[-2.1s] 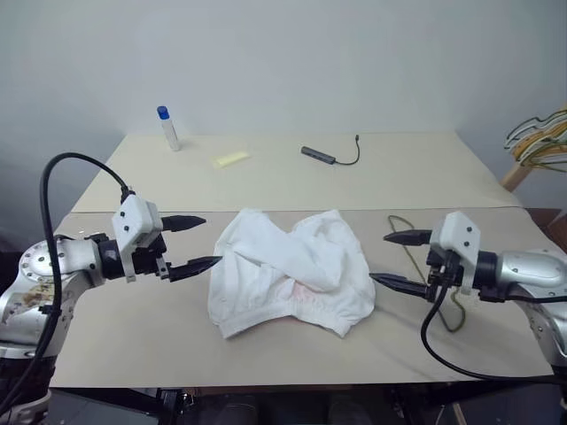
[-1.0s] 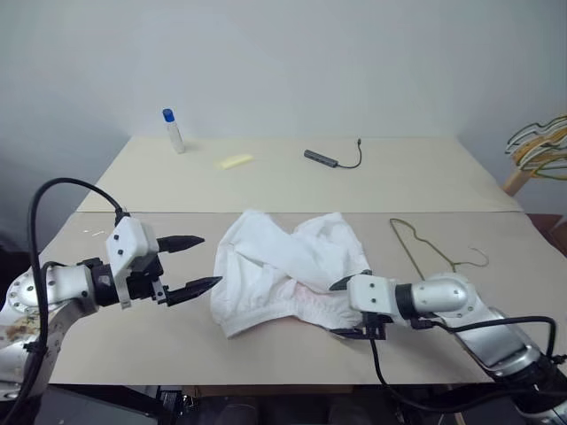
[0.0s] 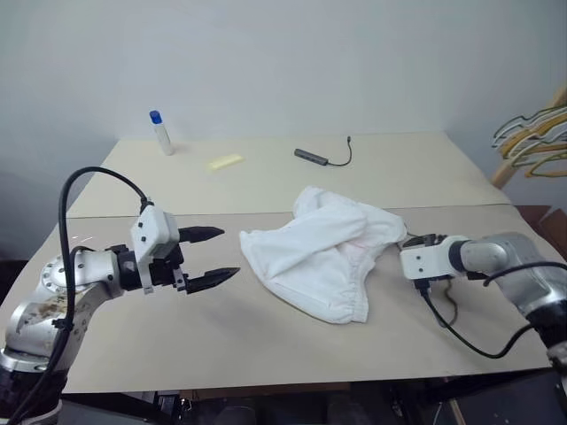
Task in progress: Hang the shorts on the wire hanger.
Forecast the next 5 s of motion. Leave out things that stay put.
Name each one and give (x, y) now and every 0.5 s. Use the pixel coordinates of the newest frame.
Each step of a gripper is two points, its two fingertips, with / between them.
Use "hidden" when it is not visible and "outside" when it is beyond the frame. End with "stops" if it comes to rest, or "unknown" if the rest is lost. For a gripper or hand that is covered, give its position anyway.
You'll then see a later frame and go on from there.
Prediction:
white shorts: (322, 255) (321, 251) (321, 248) (326, 249) (325, 252) (327, 252) (310, 253) (302, 250) (317, 139) (315, 92) (285, 202)
olive green wire hanger: (428, 270) (424, 268) (422, 266) (415, 263) (407, 262) (405, 262) (400, 259) (411, 262) (407, 257) (388, 249) (381, 248)
left gripper: (225, 231)/(240, 268) (230, 232)/(244, 270) (237, 235)/(248, 273) (254, 244)/(255, 282) (267, 262)/(259, 288) (273, 265)/(270, 272) (229, 288)/(229, 292) (218, 269)/(218, 273) outside outside (219, 224)/(220, 227)
right gripper: (401, 245)/(402, 258) (379, 261)/(379, 288) (357, 280)/(355, 297) (372, 283)/(372, 287) (374, 283)/(374, 287) (373, 281)/(373, 285) (363, 276)/(364, 280) (361, 242)/(363, 246) outside outside (349, 216)/(349, 219)

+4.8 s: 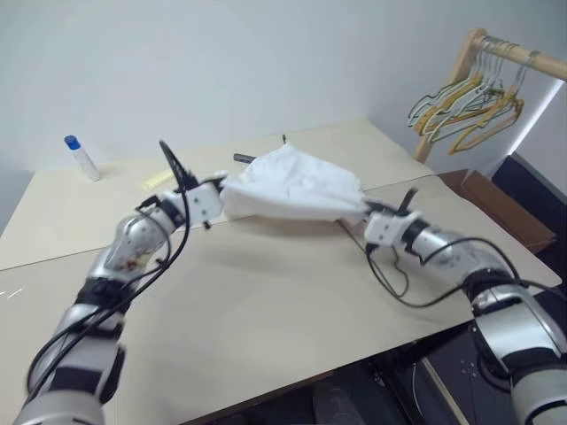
white shorts: (293, 184) (274, 228) (263, 261) (266, 287) (277, 301) (278, 302) (276, 302) (276, 302) (274, 303) (269, 303) (264, 304)
olive green wire hanger: (379, 248) (383, 249) (378, 259) (386, 265) (392, 267) (390, 266) (388, 263) (393, 255) (437, 194) (388, 187) (340, 180)
left gripper: (230, 178)/(231, 182) (202, 292)/(202, 296) (199, 355)/(199, 358) (196, 400)/(196, 404) (186, 332)/(175, 379) (213, 270)/(210, 322) (245, 227)/(253, 273) (248, 230)/(257, 275) (258, 201)/(272, 245) (264, 201)/(276, 240) (270, 200)/(279, 235)
right gripper: (361, 201)/(361, 205) (331, 239)/(330, 242) (331, 263)/(331, 265) (341, 296)/(341, 298) (378, 305)/(383, 339) (408, 301)/(413, 326) (431, 293)/(435, 299) (441, 283)/(442, 287) (463, 249)/(464, 252) (436, 217)/(436, 221) (409, 185)/(407, 189)

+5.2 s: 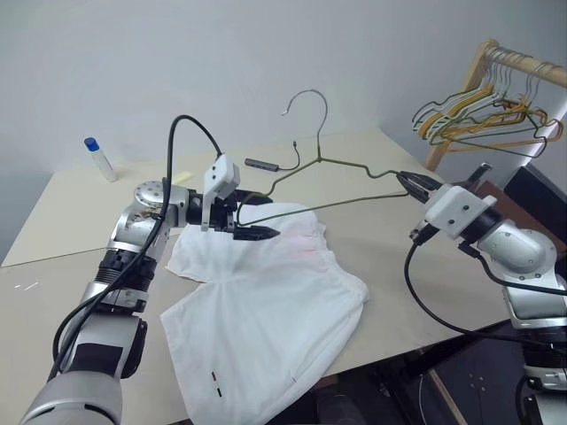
white shorts: (262, 304) (262, 304) (264, 304) (271, 303) (270, 303) (271, 303) (276, 302) (283, 300) stops
olive green wire hanger: (321, 177) (312, 183) (309, 198) (324, 222) (335, 223) (387, 225) (402, 272) (407, 262) (413, 275) (413, 266) (401, 258)
left gripper: (273, 200)/(281, 233) (267, 216)/(270, 234) (262, 229)/(262, 232) (269, 240)/(270, 244) (265, 234)/(267, 243) (241, 206)/(252, 243) (249, 233)/(255, 274) (245, 233)/(252, 274) stops
right gripper: (399, 172)/(396, 176) (396, 178)/(388, 193) (391, 194)/(378, 223) (371, 226)/(363, 255) (365, 251)/(364, 255) (400, 278)/(400, 281) (404, 319)/(404, 321) (409, 309)/(409, 312) (426, 330)/(426, 333) (426, 317)/(426, 319) (412, 305)/(412, 307)

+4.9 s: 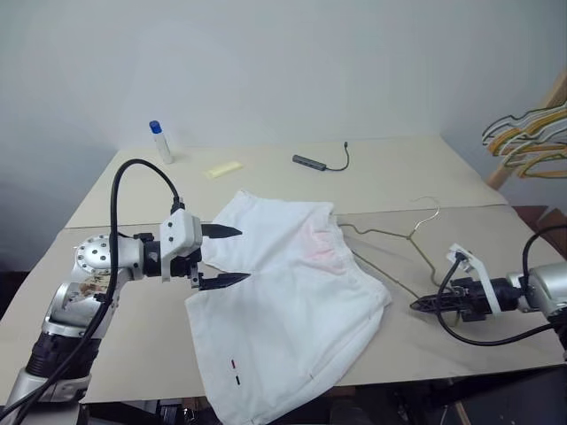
white shorts: (282, 301) (283, 301) (282, 301) (279, 300) (281, 302) (271, 304) (264, 305) (265, 305) (265, 305) (264, 304) (265, 295)
olive green wire hanger: (400, 259) (407, 257) (410, 265) (388, 251) (414, 280) (408, 277) (400, 271) (397, 268) (389, 262) (372, 247) (360, 221)
right gripper: (410, 305)/(410, 307) (417, 305)/(417, 307) (428, 318)/(428, 321) (405, 299)/(405, 302) (442, 335)/(442, 337) (429, 329)/(429, 331) (414, 319)/(414, 321) (412, 318)/(412, 321) (405, 312)/(405, 314) (389, 292)/(389, 295) (377, 264)/(377, 267)

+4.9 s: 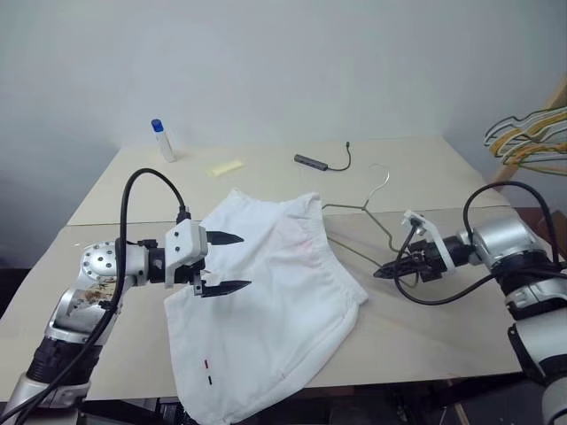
white shorts: (264, 299) (268, 280) (246, 293) (235, 300) (231, 303) (228, 304) (228, 304) (249, 302) (266, 304) (274, 307) (278, 307)
olive green wire hanger: (358, 231) (368, 179) (325, 198) (306, 206) (292, 201) (284, 194) (283, 191) (271, 210) (268, 222) (269, 229) (271, 234)
left gripper: (245, 240)/(252, 282) (239, 197)/(249, 241) (254, 188)/(251, 230) (258, 206)/(256, 225) (246, 224)/(248, 228) (241, 226)/(243, 230) (243, 227)/(245, 230) (229, 240)/(231, 243) (226, 249)/(228, 252) (228, 255)/(230, 258) (229, 259)/(231, 262)
right gripper: (373, 274)/(373, 276) (391, 227)/(391, 229) (362, 234)/(361, 238) (349, 237)/(349, 241) (390, 220)/(376, 237) (363, 235)/(343, 252) (305, 256)/(299, 262) (321, 246)/(320, 249) (340, 241)/(339, 244) (347, 241)/(346, 244) (351, 240)/(349, 244)

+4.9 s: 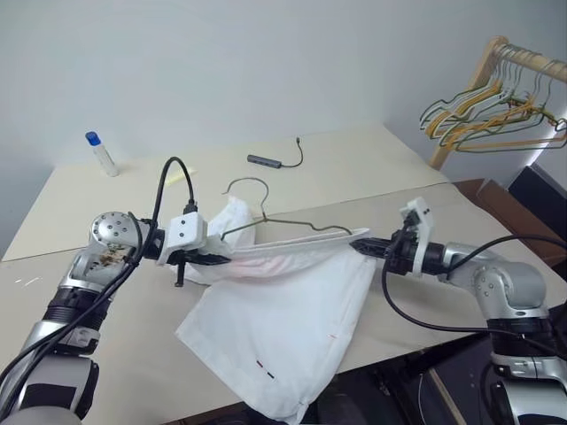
white shorts: (278, 308) (278, 305) (280, 302) (291, 300) (294, 297) (302, 290) (341, 274) (396, 266) (452, 262) (509, 257) (530, 267)
olive green wire hanger: (271, 233) (270, 239) (274, 238) (285, 231) (292, 225) (317, 205) (398, 189) hidden hidden hidden hidden
left gripper: (229, 259)/(231, 261) (226, 260)/(228, 263) (229, 255)/(231, 258) (240, 247)/(241, 250) (245, 242)/(247, 245) (243, 204)/(249, 240) (251, 145)/(265, 186) (258, 126)/(275, 166) (264, 117)/(282, 158) (269, 109)/(289, 151) (273, 117)/(287, 159)
right gripper: (350, 242)/(349, 244) (355, 234)/(348, 242) (350, 211)/(336, 237) (330, 234)/(325, 248) (326, 243)/(325, 248) (342, 244)/(341, 248) (392, 244)/(391, 248) outside outside outside outside

